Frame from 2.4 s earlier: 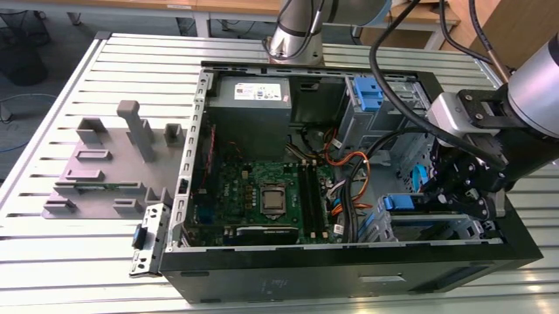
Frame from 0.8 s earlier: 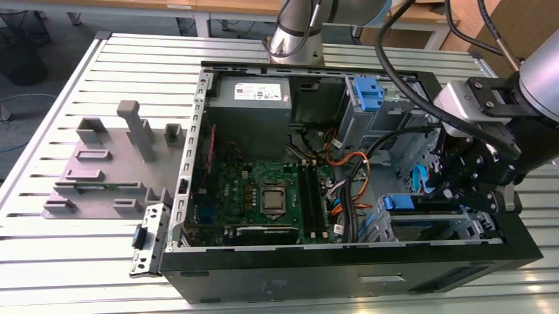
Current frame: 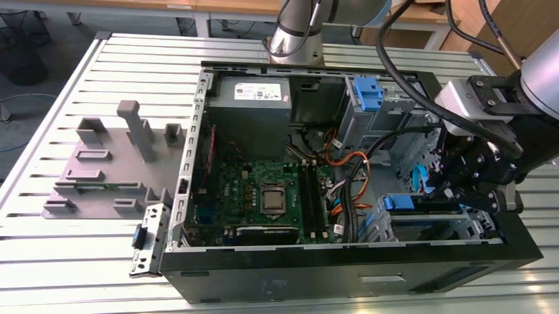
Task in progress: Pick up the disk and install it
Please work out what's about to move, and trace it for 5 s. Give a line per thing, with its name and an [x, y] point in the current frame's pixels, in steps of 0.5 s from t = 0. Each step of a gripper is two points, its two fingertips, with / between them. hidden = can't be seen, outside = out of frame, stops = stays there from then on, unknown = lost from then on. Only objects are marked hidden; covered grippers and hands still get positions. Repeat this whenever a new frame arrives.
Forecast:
gripper: [440, 186]/[444, 195] [440, 185]/[444, 195] [440, 186]/[444, 196] [441, 185]/[445, 195] [442, 183]/[446, 193] [443, 181]/[448, 191] [445, 180]/[449, 190] [445, 179]/[449, 189] [446, 179]/[450, 189] stops

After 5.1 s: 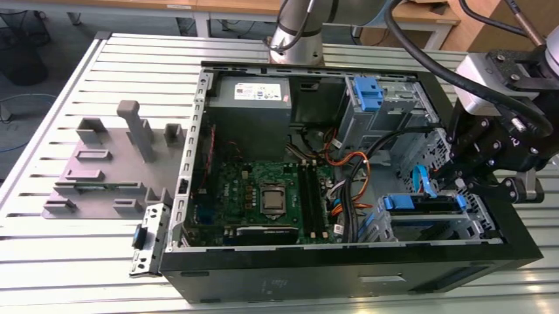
gripper: [448, 176]/[452, 186] [450, 176]/[454, 186] [456, 175]/[461, 185] [463, 175]/[467, 185] [464, 175]/[468, 185] [463, 174]/[467, 184] [461, 172]/[466, 182] [460, 171]/[465, 181] [462, 171]/[466, 180] [465, 171]/[470, 180] [469, 171]/[473, 180]

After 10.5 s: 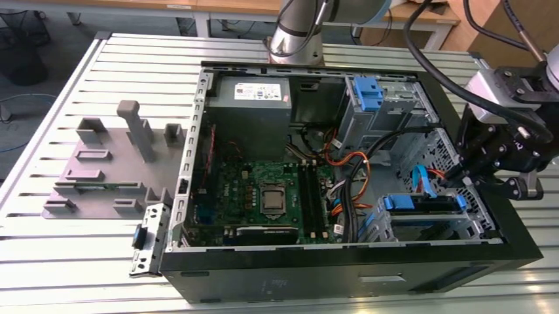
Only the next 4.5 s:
gripper: [461, 177]/[463, 181] [459, 178]/[461, 182] [460, 181]/[462, 185] [462, 185]/[464, 190] [464, 190]/[466, 194] [464, 192]/[466, 197] [464, 194]/[466, 199] stops

